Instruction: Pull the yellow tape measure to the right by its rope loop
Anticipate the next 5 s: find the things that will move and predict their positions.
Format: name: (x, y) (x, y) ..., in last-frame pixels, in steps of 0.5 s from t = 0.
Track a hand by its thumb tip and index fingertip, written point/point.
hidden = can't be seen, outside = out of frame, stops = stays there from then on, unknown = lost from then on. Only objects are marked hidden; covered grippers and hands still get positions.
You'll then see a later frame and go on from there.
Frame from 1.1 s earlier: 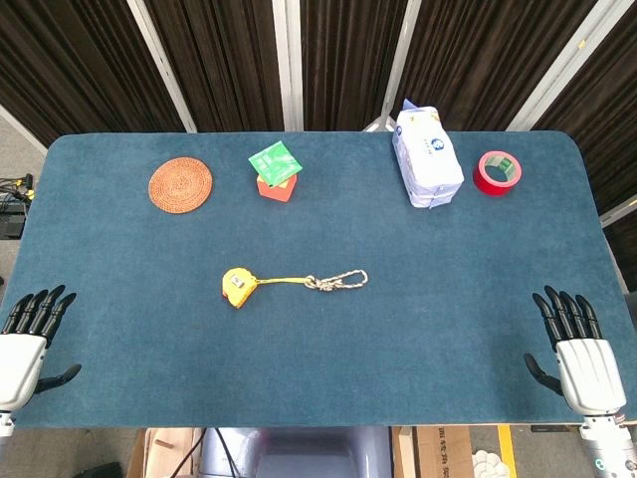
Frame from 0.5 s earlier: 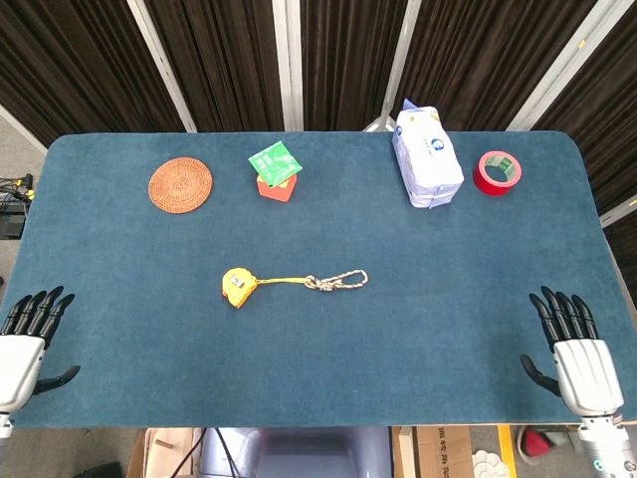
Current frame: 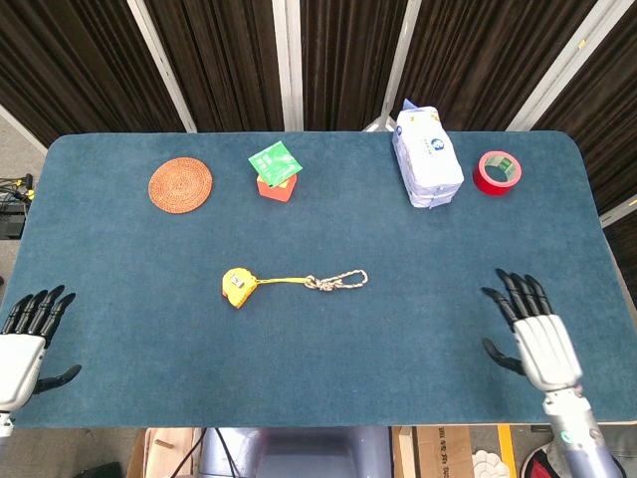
knotted beige rope loop: (336, 281) (336, 281) (336, 281) (336, 281) (336, 281) (336, 281) (336, 281) (336, 281) (337, 282) (343, 277) (353, 273)
right robot hand: (485, 340)/(483, 289) (398, 304)/(392, 281) (367, 293)/(364, 276) (367, 285)/(367, 274) (366, 284)/(366, 275) (363, 285)/(362, 276) (359, 285)/(358, 277) (359, 285)/(358, 278) (360, 285)/(359, 279) (369, 278)/(368, 273) (381, 274)/(380, 268)

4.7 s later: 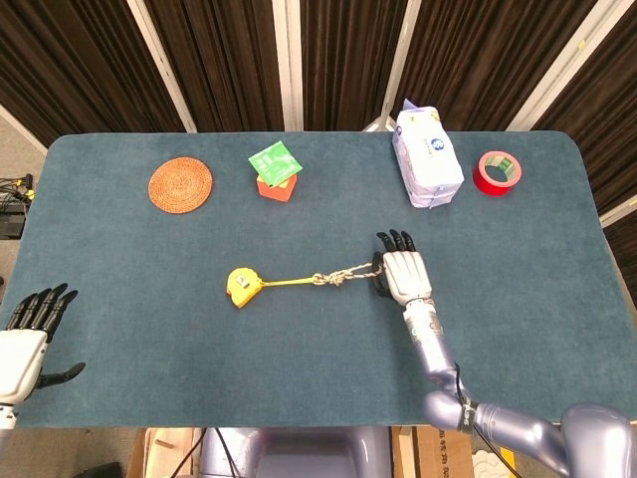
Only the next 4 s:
yellow tape measure: (245, 286) (255, 286) (284, 285) (318, 283) (364, 279) (409, 275) (435, 274) stops
knotted beige rope loop: (347, 275) (356, 272) (386, 265) (421, 261) (467, 254) (512, 248) (539, 246) (525, 263) (525, 263)
right robot hand: (375, 276)/(374, 270) (385, 273)/(384, 267) (413, 265)/(413, 260) (449, 260)/(449, 254) (496, 252)/(498, 246) (542, 245)/(545, 238) (571, 243)/(574, 237) (560, 249)/(581, 201) (520, 270)/(532, 220)

